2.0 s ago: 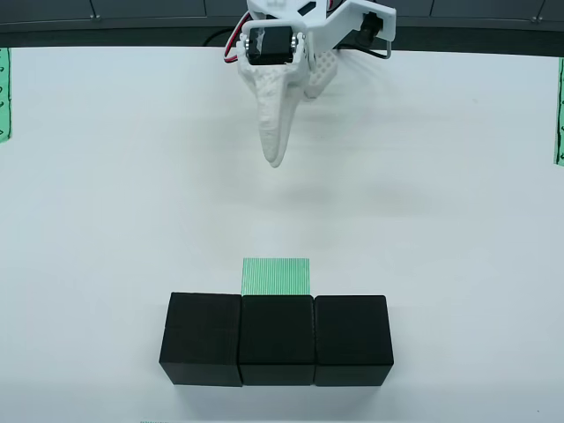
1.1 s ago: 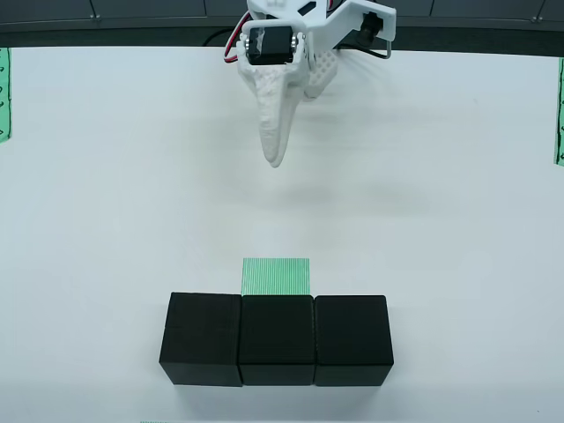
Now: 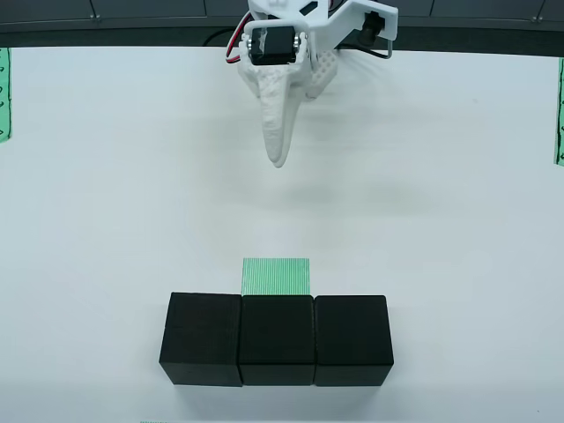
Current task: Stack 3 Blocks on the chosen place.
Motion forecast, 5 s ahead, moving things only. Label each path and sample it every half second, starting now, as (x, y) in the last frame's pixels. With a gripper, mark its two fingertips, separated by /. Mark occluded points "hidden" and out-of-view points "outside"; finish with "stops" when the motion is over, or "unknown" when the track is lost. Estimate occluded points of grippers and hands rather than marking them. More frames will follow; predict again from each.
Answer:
black cube: (278, 340) (278, 340) (278, 340) (278, 340) (278, 340) (278, 340) (278, 340) (278, 337) (279, 329) (269, 309) (255, 275)
black cube: (202, 339) (202, 339) (202, 339) (202, 339) (202, 339) (202, 339) (202, 339) (202, 339) (202, 339) (195, 339) (176, 337)
gripper: (276, 168)/(276, 168) (276, 168)/(276, 168) (267, 156)/(267, 156) (252, 163)/(252, 163) (226, 209)/(218, 223) (249, 253)/(244, 311) (259, 282)/(258, 347) (274, 300)/(279, 366) (279, 307)/(283, 361) (263, 279)/(263, 329) (254, 247)/(250, 294)

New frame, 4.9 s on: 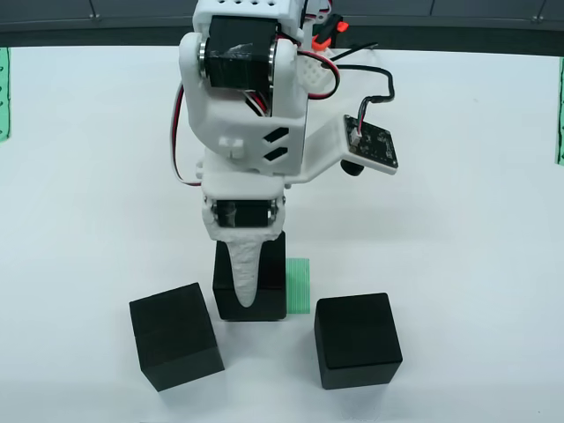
black cube: (250, 277) (274, 267) (274, 269) stops
gripper: (253, 248)/(250, 295) (275, 240)/(273, 286) (276, 241)/(274, 288) (276, 245)/(274, 292) (276, 244)/(275, 304) (281, 227)/(285, 286) (331, 230)/(343, 289) (360, 282)/(372, 350) (355, 300)/(365, 368) (354, 305)/(362, 370) (355, 306)/(362, 358)

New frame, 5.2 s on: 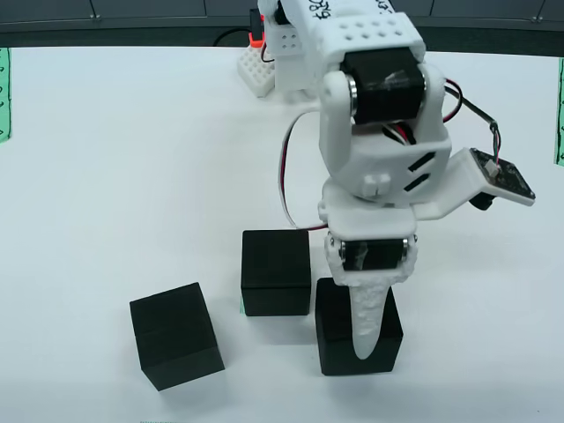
black cube: (358, 326) (330, 287) (302, 248) (274, 209) (273, 218) (273, 228) (272, 237) stops
gripper: (356, 296)/(364, 347) (363, 224)/(374, 265) (300, 177)/(302, 212) (274, 180)/(274, 217) (271, 207)/(271, 250) (271, 208)/(272, 251) (271, 208)/(272, 254) (269, 206)/(274, 263) (262, 166)/(289, 206) (129, 166)/(163, 205) (98, 238)/(131, 284)

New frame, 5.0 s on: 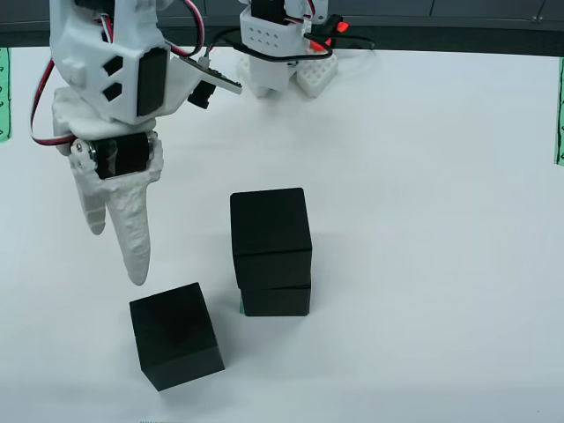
black cube: (176, 337) (176, 337) (176, 337) (176, 337) (177, 340) (177, 346) (178, 352) (147, 331) (120, 289) (140, 242) (190, 195)
gripper: (98, 238)/(131, 284) (139, 279)/(156, 334) (157, 293)/(169, 353) (166, 305)/(181, 366) (177, 316)/(193, 378) (173, 322)/(185, 369) (175, 318)/(187, 364) (152, 298)/(161, 344) (110, 262)/(122, 300) (151, 202)/(186, 213) (189, 157)/(248, 149)

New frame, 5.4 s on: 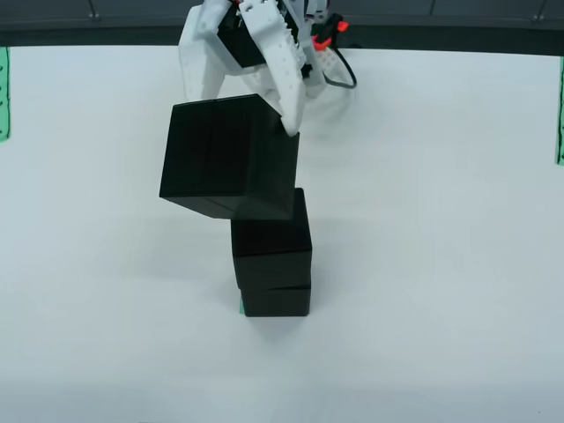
black cube: (231, 158) (247, 168) (264, 169) (271, 173) (267, 178) (264, 184) (263, 190) stops
gripper: (199, 148)/(261, 140) (215, 156)/(280, 148) (232, 162)/(298, 158) (235, 161)/(303, 160) (234, 163)/(303, 162) (228, 173)/(294, 175) (228, 177)/(294, 179) (229, 177)/(295, 180) (220, 172)/(295, 177) (216, 164)/(298, 170) (209, 113)/(296, 118)

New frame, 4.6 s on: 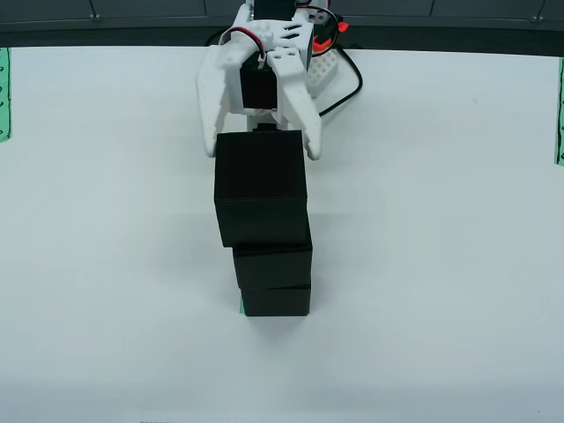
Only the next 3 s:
gripper: (214, 158)/(297, 165) (209, 108)/(292, 112) (259, 74)/(260, 74) (276, 120)/(276, 120) (282, 166)/(282, 166) (276, 168)/(276, 168) (275, 168)/(275, 168)

